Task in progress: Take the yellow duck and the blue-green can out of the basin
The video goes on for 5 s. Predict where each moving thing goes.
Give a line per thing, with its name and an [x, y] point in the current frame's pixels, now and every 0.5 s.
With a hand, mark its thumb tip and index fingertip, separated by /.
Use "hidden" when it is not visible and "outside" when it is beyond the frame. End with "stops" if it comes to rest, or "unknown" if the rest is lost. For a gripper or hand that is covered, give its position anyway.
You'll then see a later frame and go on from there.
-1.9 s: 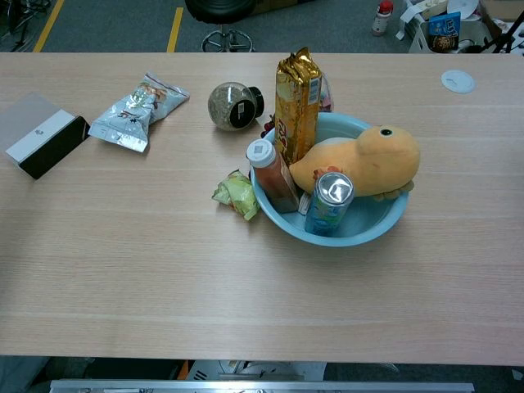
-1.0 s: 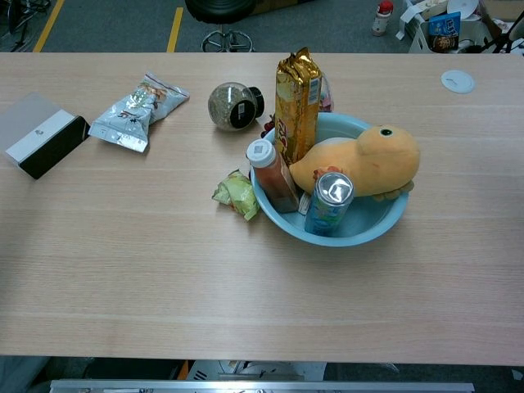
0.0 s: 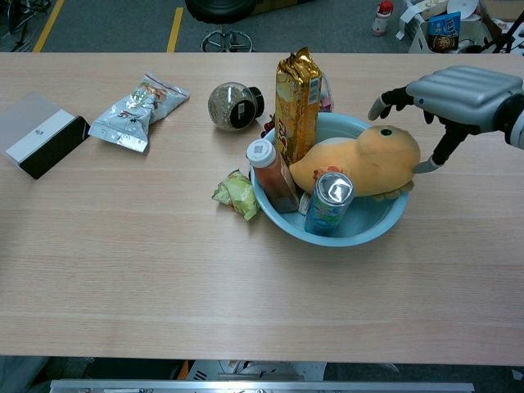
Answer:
yellow plush duck: [360, 164] [360, 165] [382, 136] [424, 92] [456, 71] [450, 79] [426, 87] [458, 138] [472, 149] stops
gold snack packet: [297, 111] [296, 111] [287, 108] [277, 106] [273, 104] stops
round jar with black lid: [235, 106] [235, 106] [232, 104] [227, 100] [228, 94] stops
robot hand: [413, 170]/[371, 118] [396, 173]/[366, 133] [413, 145]/[391, 106] [461, 100]/[445, 55] [495, 80]/[484, 31] [481, 87]/[472, 39] [453, 94]/[431, 48] [441, 106]/[408, 32] [419, 147]/[371, 88] [397, 192]/[341, 141] [375, 207]/[320, 161]

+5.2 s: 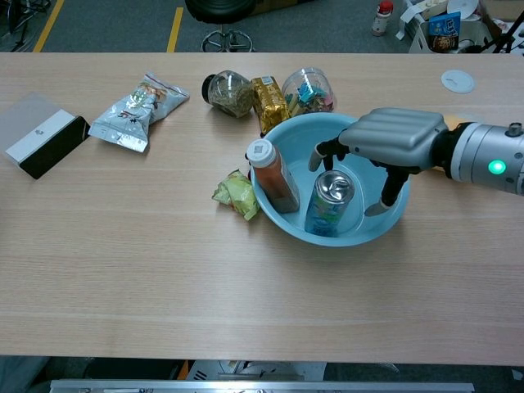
blue-green can: [328, 205] [328, 205] [335, 197] [364, 174] [421, 151] [449, 150] [450, 162] [438, 178] [437, 183] stops
robot hand: [366, 213]/[312, 170] [353, 214]/[312, 181] [351, 203]/[320, 176] [384, 182]/[350, 150] [444, 159]/[409, 124] [471, 157]/[439, 123] [471, 167]/[442, 136] [457, 182]/[431, 151] [456, 187]/[431, 158] [468, 188]/[434, 156] [486, 170]/[448, 129]

